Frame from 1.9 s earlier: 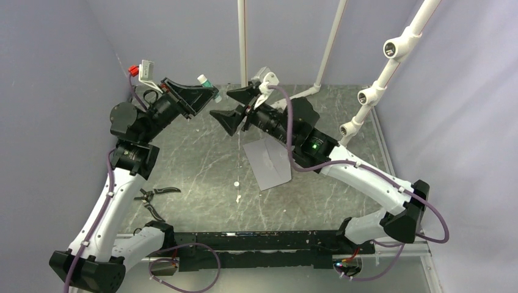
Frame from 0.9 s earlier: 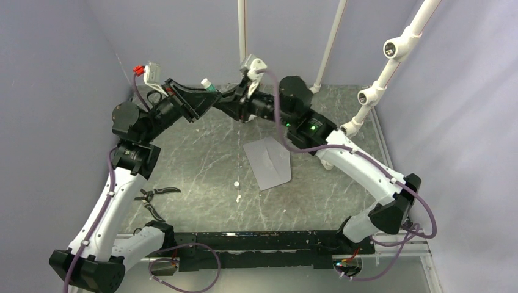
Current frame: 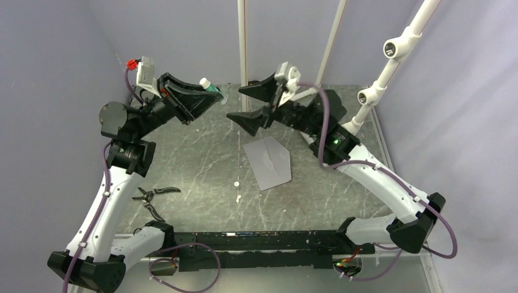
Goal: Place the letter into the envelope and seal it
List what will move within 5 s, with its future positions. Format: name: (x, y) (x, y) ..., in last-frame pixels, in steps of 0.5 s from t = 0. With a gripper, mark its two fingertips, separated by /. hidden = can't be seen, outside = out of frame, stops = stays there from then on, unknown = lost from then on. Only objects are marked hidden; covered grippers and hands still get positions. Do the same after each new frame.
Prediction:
green and white glue stick: (214, 91) (212, 87) (212, 87) (213, 89) (219, 101) (217, 97) (213, 89) (211, 87) (214, 93) stops
robot's right gripper: (227, 114)/(238, 90) (210, 111)/(223, 95) (214, 101)/(229, 86) (217, 94)/(219, 92) (226, 108)/(226, 104) (233, 116)/(241, 89) (209, 115)/(223, 93) (217, 95)/(221, 91) (238, 81)/(238, 80) (228, 110)/(238, 89) (218, 104)/(221, 98)

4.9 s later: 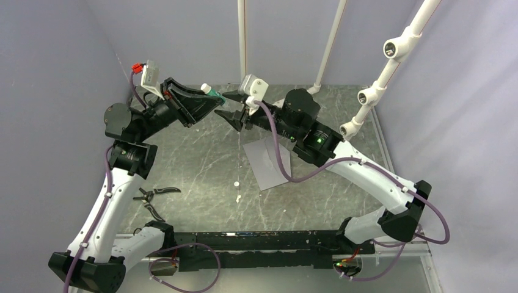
green and white glue stick: (215, 96) (216, 98) (220, 109) (218, 98) (212, 90) (211, 89) (213, 95) (213, 96) (213, 87) (214, 78) (213, 77)
robot's left gripper: (220, 95)/(221, 97) (220, 97)/(221, 99) (225, 107)/(225, 111) (222, 98)/(223, 100) (215, 87)/(217, 87) (215, 88)/(216, 88) (219, 98)/(221, 99) (218, 96)/(219, 98) (221, 84)/(221, 84) (220, 78)/(220, 78) (220, 77)/(219, 77)
robot's right gripper: (215, 109)/(223, 94) (219, 109)/(220, 105) (221, 124)/(221, 120) (227, 115)/(236, 90) (216, 106)/(226, 91) (217, 95)/(220, 90) (223, 105)/(224, 102) (224, 115)/(234, 90) (219, 96)/(230, 75) (215, 90)/(225, 72) (218, 84)/(222, 76)

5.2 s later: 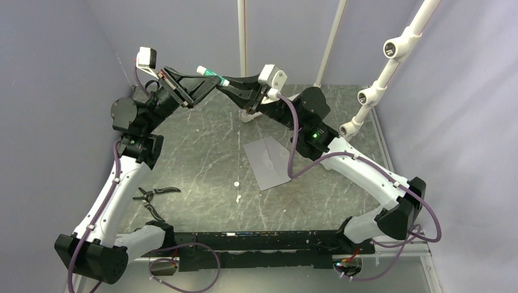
green and white glue stick: (213, 77) (222, 80) (223, 89) (225, 91) (227, 89) (224, 87) (221, 85) (220, 86) (220, 84) (220, 81) (230, 79)
robot's left gripper: (220, 77)/(219, 77) (215, 81)/(216, 80) (217, 82)/(218, 80) (218, 81)/(218, 80) (223, 81)/(222, 79) (220, 78)/(219, 77) (217, 77)/(216, 76) (216, 77)/(215, 76) (217, 76)/(215, 75) (215, 75)/(213, 74) (214, 98)/(217, 93)
robot's right gripper: (219, 82)/(221, 79) (227, 87)/(230, 81) (228, 94)/(230, 89) (225, 104)/(235, 83) (215, 100)/(226, 77) (217, 90)/(222, 78) (212, 89)/(217, 76) (210, 91)/(216, 74) (208, 90)/(215, 72) (209, 84)/(211, 76) (224, 80)/(228, 75)

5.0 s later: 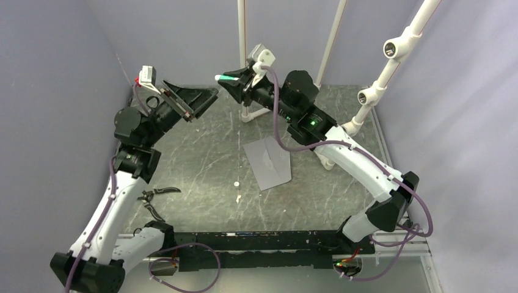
robot's left gripper: (216, 95)/(217, 89) (228, 124)/(231, 122) (251, 148)/(252, 147) (251, 154)/(251, 154) stops
robot's right gripper: (219, 79)/(223, 74) (255, 138)/(260, 136) (268, 163)/(272, 161) (267, 161)/(271, 159) (265, 158)/(269, 156) (263, 158)/(267, 156) (266, 165)/(270, 164) (263, 159)/(268, 157) (268, 167)/(272, 165) (264, 162)/(268, 160) (264, 163)/(268, 161)

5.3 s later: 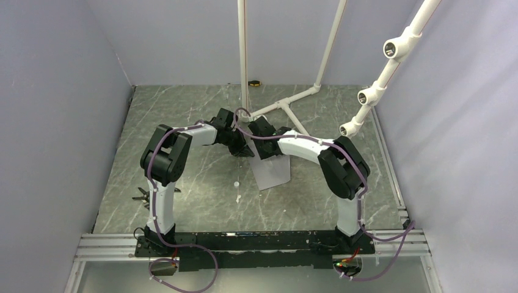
green and white glue stick: hidden hidden (261, 135) (249, 134) hidden (221, 174) (226, 181) (224, 179) (221, 175) stops
robot's left gripper: (253, 156)/(253, 156) (253, 156)/(253, 156) (246, 140)/(259, 135) (214, 132)/(230, 123) (195, 143)/(212, 131) (189, 172)/(204, 159) (200, 180)/(211, 171) (211, 179)/(220, 172) (211, 177)/(217, 173) (205, 172)/(210, 169) (232, 145)/(236, 144)
robot's right gripper: (264, 155)/(268, 153) (263, 138)/(268, 136) (258, 136)/(262, 134) (245, 131)/(247, 129) (219, 145)/(221, 143) (215, 175)/(217, 173) (222, 185)/(225, 184) (221, 180)/(231, 178) (235, 164)/(244, 162) (285, 149)/(290, 150) (297, 156)/(299, 156)

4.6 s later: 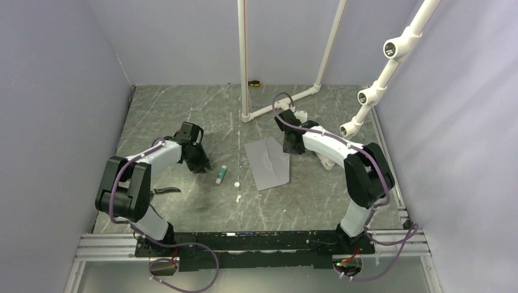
robot's left gripper: (205, 171)/(210, 169) (237, 145)/(240, 144) (250, 158)/(252, 157) (250, 158)/(251, 158) (250, 158)/(251, 158) (250, 159)/(251, 158) (250, 159)/(251, 159) (251, 159)/(251, 159) (253, 159)/(253, 159) (250, 159)/(251, 159) (252, 144)/(253, 143)
robot's right gripper: (289, 151)/(294, 152) (296, 157)/(298, 157) (287, 157)/(289, 157) (277, 156)/(279, 156) (269, 159)/(271, 159) (267, 162)/(270, 161) (266, 162)/(269, 161) (266, 159)/(268, 159) (265, 147)/(266, 147) stops

